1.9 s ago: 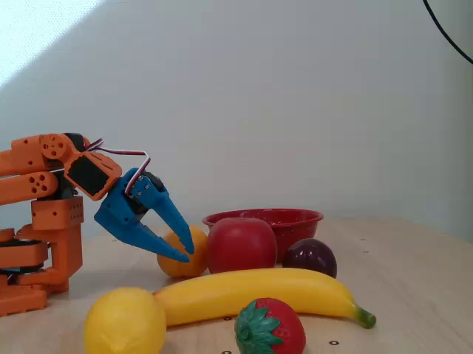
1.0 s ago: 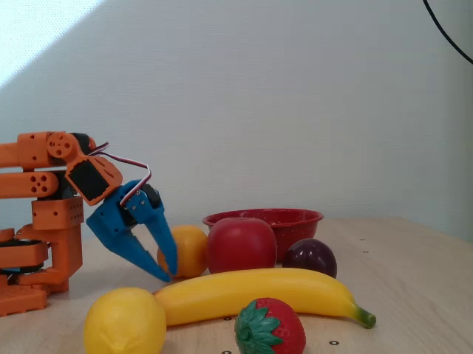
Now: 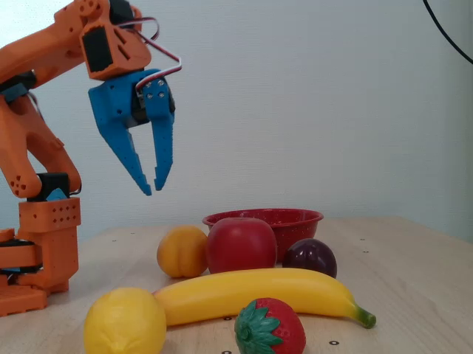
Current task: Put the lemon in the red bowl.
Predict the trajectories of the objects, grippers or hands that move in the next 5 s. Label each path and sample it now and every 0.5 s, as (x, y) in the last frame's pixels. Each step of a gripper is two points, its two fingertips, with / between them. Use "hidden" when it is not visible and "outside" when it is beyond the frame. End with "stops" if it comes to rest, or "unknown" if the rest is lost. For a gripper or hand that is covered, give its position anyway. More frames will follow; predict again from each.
blue gripper: (149, 195)/(158, 190) (140, 224)/(152, 222) (109, 245)/(122, 242) (80, 267)/(167, 241) (58, 290)/(204, 243) (62, 314)/(214, 255) (67, 339)/(223, 266) (75, 348)/(229, 284) (80, 353)/(234, 297) (81, 353)/(233, 305) (81, 353)/(227, 315)

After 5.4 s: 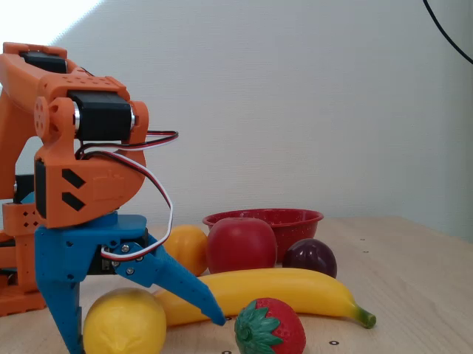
yellow lemon: (125, 328) (123, 328) (121, 329) (116, 311) (136, 249) (197, 169) (240, 141) (260, 161) (256, 202) (274, 229) (274, 232)
blue gripper: (81, 353)/(222, 323) (80, 353)/(202, 341) (80, 353)/(183, 348) (75, 333)/(171, 326) (99, 269)/(187, 263) (170, 195)/(242, 181) (223, 166)/(273, 142) (252, 186)/(285, 151) (249, 225)/(278, 194) (249, 226)/(287, 184) (267, 169)/(278, 155)

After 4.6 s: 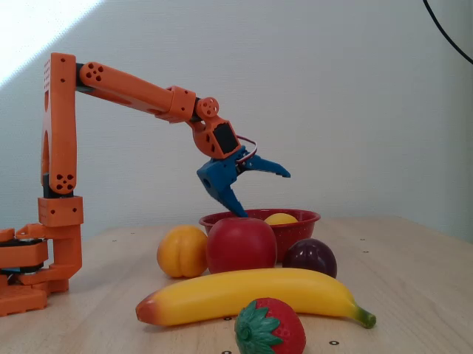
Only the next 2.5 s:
blue gripper: (251, 222)/(290, 176) (271, 156)/(276, 150) (226, 180)/(230, 172) (203, 251)/(207, 243) (197, 254)/(201, 246) (192, 257)/(196, 249)

